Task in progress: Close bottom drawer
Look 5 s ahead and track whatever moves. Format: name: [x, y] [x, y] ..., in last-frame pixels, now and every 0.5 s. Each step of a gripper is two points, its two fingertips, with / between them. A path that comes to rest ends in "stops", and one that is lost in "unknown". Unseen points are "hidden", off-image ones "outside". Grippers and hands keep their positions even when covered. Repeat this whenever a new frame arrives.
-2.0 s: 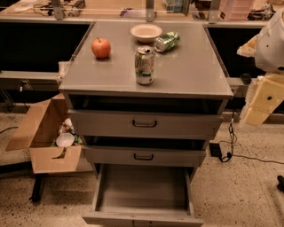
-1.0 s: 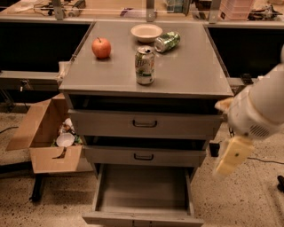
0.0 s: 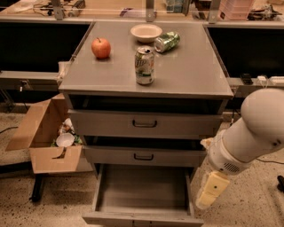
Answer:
robot gripper with yellow fingers: [201, 142]/[200, 207] [189, 161]/[189, 222] [183, 177]/[184, 225] [179, 188]/[182, 225] [178, 190]/[181, 225] [178, 193]/[181, 225] [174, 204]/[179, 225] [175, 216]/[178, 225] [175, 225]/[177, 225] stops

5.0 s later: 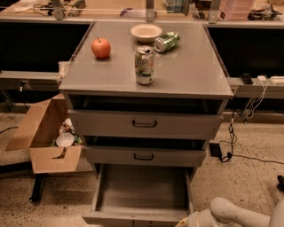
robot gripper with yellow fingers: [174, 225]/[176, 225] [173, 225]/[174, 225] [172, 225]/[173, 225] [172, 225]/[172, 225] [171, 225]/[172, 225] [170, 225]/[171, 225] [170, 224]/[170, 225] [169, 223]/[170, 225] [168, 222]/[169, 224] stops

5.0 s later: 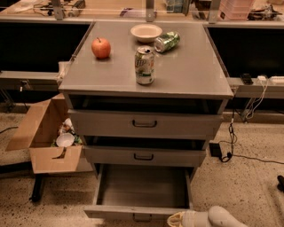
grey drawer with black handle: [143, 190] [143, 190] [143, 188] [143, 183] [143, 183] [143, 183] [143, 182] [143, 180] [143, 178] [144, 177] [144, 175]
robot gripper with yellow fingers: [167, 220]/[168, 223] [167, 219]/[170, 224] [169, 214]/[174, 225] [170, 207]/[177, 225] [170, 210]/[173, 221] [168, 212]/[169, 215] [168, 208]/[169, 211] [167, 206]/[168, 208] [167, 204]/[168, 206] [167, 202]/[168, 203] [166, 199]/[167, 201]

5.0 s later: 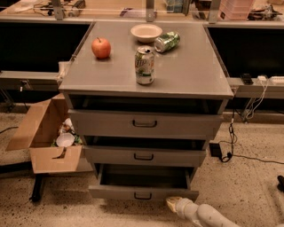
grey drawer with black handle: [144, 175] [144, 174] [144, 172] [144, 171] [144, 170] [144, 168] [144, 167] [144, 166] [144, 165] stops
robot gripper with yellow fingers: [166, 199]/[167, 201] [166, 197]/[167, 199] [166, 195]/[167, 196] [167, 193]/[168, 195] [168, 191]/[168, 193] [166, 189]/[167, 191] [162, 187]/[163, 189] [162, 186]/[162, 188] [163, 184]/[163, 187] [163, 183]/[164, 186] [163, 182]/[164, 184]

